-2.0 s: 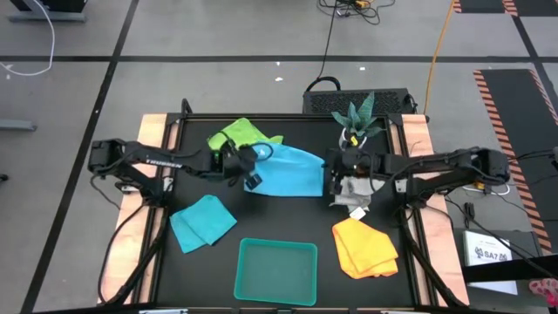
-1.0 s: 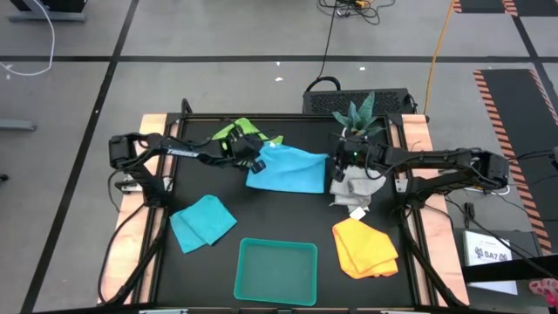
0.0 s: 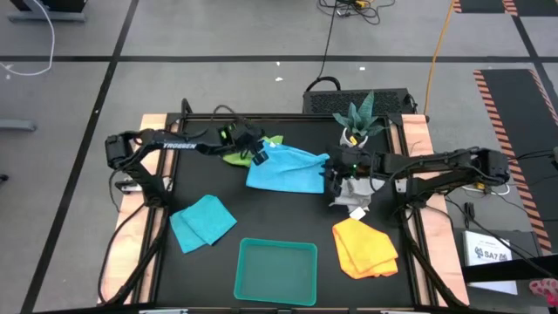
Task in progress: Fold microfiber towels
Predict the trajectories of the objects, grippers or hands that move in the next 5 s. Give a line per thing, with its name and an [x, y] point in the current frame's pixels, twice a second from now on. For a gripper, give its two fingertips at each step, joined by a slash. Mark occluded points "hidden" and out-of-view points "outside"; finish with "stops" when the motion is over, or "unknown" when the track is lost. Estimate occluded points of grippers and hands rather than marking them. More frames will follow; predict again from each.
robot's right gripper: [319, 172]/[321, 166] [316, 154]/[319, 149] [316, 154]/[318, 150] [316, 154]/[318, 150] [316, 153]/[318, 149] [316, 152]/[318, 149] [316, 152]/[318, 149] [316, 152]/[318, 149] [316, 153]/[319, 150] [316, 153]/[319, 150] [320, 163]/[322, 159]

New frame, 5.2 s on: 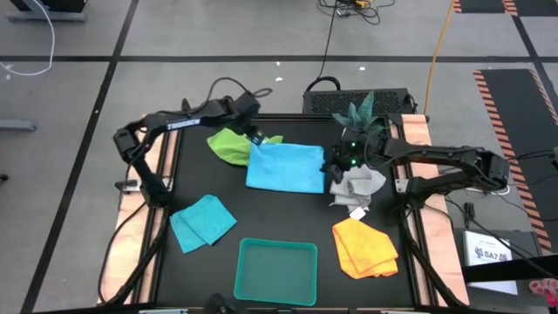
light blue microfiber towel: [285, 167] [285, 167] [286, 170] [292, 180] [294, 188] [294, 188] [294, 188] [292, 194] stops
robot's left gripper: [249, 127]/[256, 132] [246, 119]/[254, 125] [246, 124]/[253, 130] [247, 130]/[254, 136] [258, 150]/[261, 158] [266, 182]/[267, 186] [262, 188]/[262, 188] [259, 207]/[259, 207] [260, 193]/[260, 193] [260, 175]/[261, 175] [259, 173]/[260, 175]
robot's right gripper: [320, 170]/[322, 167] [318, 187]/[318, 187] [315, 189]/[315, 189] [319, 212]/[319, 212] [317, 189]/[317, 189] [328, 166]/[328, 166] [329, 168]/[329, 168] [329, 169]/[329, 169] [331, 176]/[331, 176] [324, 187]/[325, 183] [322, 196]/[324, 192]

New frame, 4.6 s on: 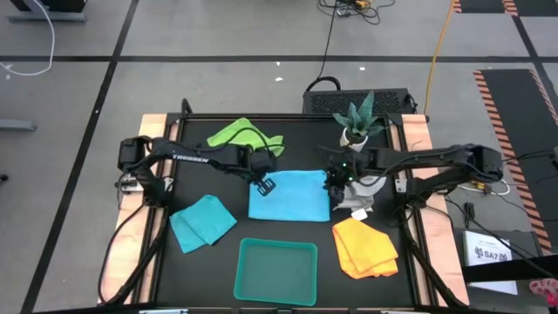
robot's left gripper: [260, 174]/[260, 174] [259, 173]/[260, 175] [268, 170]/[269, 172] [271, 169]/[272, 170] [271, 168]/[272, 170] [271, 168]/[272, 170] [279, 165]/[279, 167] [276, 169]/[276, 171] stops
robot's right gripper: [322, 187]/[323, 183] [324, 199]/[325, 195] [332, 209]/[334, 205] [328, 214]/[330, 210] [331, 223]/[333, 221] [329, 219]/[332, 217] [325, 216]/[328, 214] [321, 194]/[324, 193] [330, 191]/[333, 190] [326, 183]/[330, 182] [320, 186]/[324, 185]

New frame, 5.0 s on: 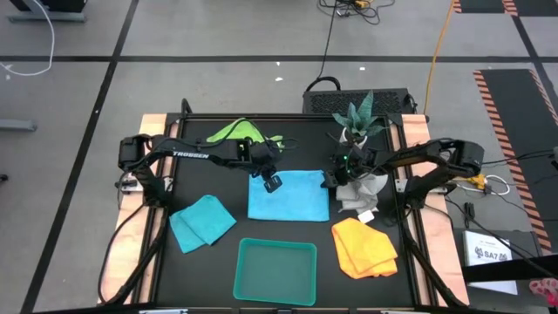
light blue microfiber towel: [289, 195] [289, 194] [301, 193] [302, 189] [303, 188] [303, 188] [302, 187] stops
robot's left gripper: [275, 169]/[276, 171] [275, 169]/[276, 171] [270, 172]/[271, 174] [262, 174]/[262, 175] [264, 177]/[264, 177] [268, 180]/[268, 180] [251, 178]/[251, 178] [262, 174]/[262, 174] [266, 178]/[266, 178] [271, 176]/[271, 176] [263, 170]/[263, 170]
robot's right gripper: [320, 186]/[324, 185] [321, 181]/[321, 181] [332, 180]/[332, 180] [329, 170]/[329, 170] [330, 170]/[330, 170] [329, 171]/[329, 171] [328, 169]/[328, 169] [328, 169]/[328, 169] [322, 169]/[322, 169] [318, 167]/[318, 167] [314, 169]/[314, 169]

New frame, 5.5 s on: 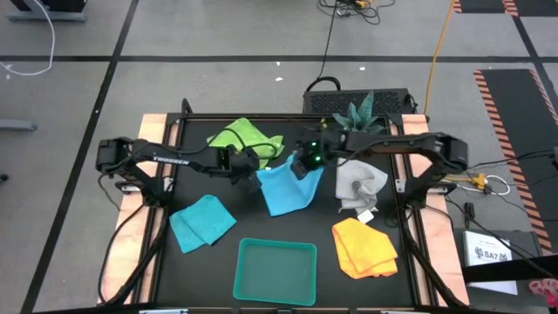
light blue microfiber towel: [289, 185] [286, 187] [282, 188] [281, 189] stops
robot's right gripper: [291, 169]/[291, 169] [272, 182]/[272, 182] [269, 180]/[271, 176] [273, 178]/[276, 173] [279, 181]/[281, 177] [293, 171]/[296, 166] [292, 173]/[295, 169] [293, 173]/[295, 170] [291, 176]/[291, 176] [284, 197]/[284, 197] [278, 205]/[279, 203]

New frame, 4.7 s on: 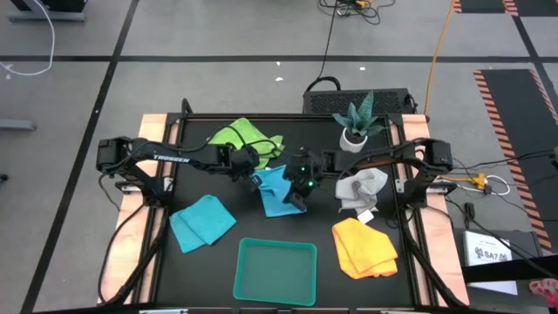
robot's left gripper: [252, 168]/[252, 168] [253, 169]/[253, 169] [258, 184]/[258, 184] [258, 180]/[258, 180] [262, 185]/[262, 185] [260, 184]/[260, 184] [258, 184]/[258, 184] [258, 181]/[258, 181] [276, 174]/[276, 174] stops
robot's right gripper: [283, 202]/[283, 202] [274, 204]/[275, 199] [276, 190]/[277, 185] [287, 195]/[289, 190] [287, 196]/[288, 191] [292, 206]/[293, 201] [297, 211]/[297, 208] [296, 208]/[296, 206] stops

